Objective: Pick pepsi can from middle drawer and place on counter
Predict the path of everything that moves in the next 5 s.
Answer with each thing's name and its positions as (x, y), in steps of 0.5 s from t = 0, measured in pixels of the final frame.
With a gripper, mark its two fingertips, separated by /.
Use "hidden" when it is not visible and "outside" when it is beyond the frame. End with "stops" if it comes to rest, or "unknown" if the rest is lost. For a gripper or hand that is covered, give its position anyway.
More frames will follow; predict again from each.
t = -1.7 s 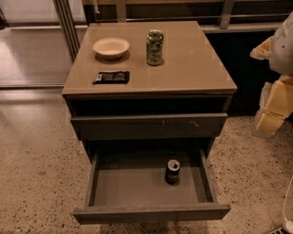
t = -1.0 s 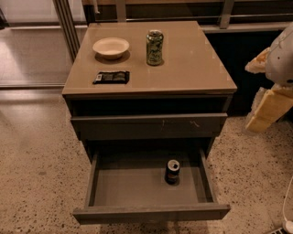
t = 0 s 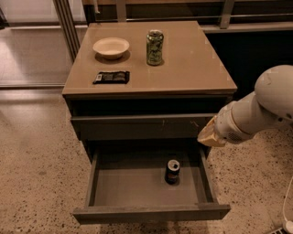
robot gripper: (199, 135)/(198, 140) (198, 136)/(197, 141) (198, 148)/(197, 152) (196, 165)/(195, 169) (191, 179)/(190, 185) (192, 179)/(190, 185) (191, 178)/(188, 184) (188, 173)/(185, 183) (185, 165)/(180, 187) (183, 158)/(176, 191) (176, 157)/(170, 191)

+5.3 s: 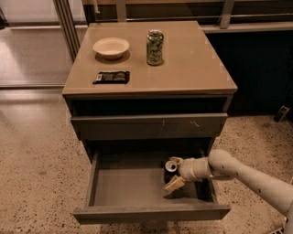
blue pepsi can: (171, 173) (169, 175) (170, 173) (170, 168) (172, 158) (174, 145) (174, 141) (179, 123) (184, 105) (193, 62) (195, 58)
robot gripper: (170, 158)/(165, 189) (168, 162)/(163, 184) (168, 162)/(164, 181) (169, 157)/(164, 175) (170, 147)/(166, 165) (172, 133)/(167, 154) (172, 129)/(167, 150) (177, 109)/(171, 132) (183, 90)/(175, 114) (191, 47)/(182, 72) (193, 44)/(184, 68)

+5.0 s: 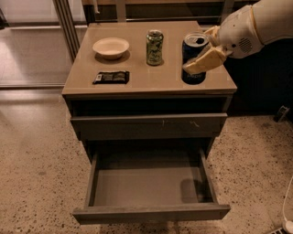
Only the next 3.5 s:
blue pepsi can: (195, 58) (197, 51) (195, 48) (193, 53) (192, 58) (191, 61) (191, 64) (191, 64)
robot gripper: (193, 44)/(184, 68) (195, 38)/(186, 60) (194, 37)/(185, 55) (192, 42)/(183, 59) (190, 48)/(182, 63) (190, 51)/(182, 65) (190, 54)/(182, 68) (190, 54)/(182, 68)

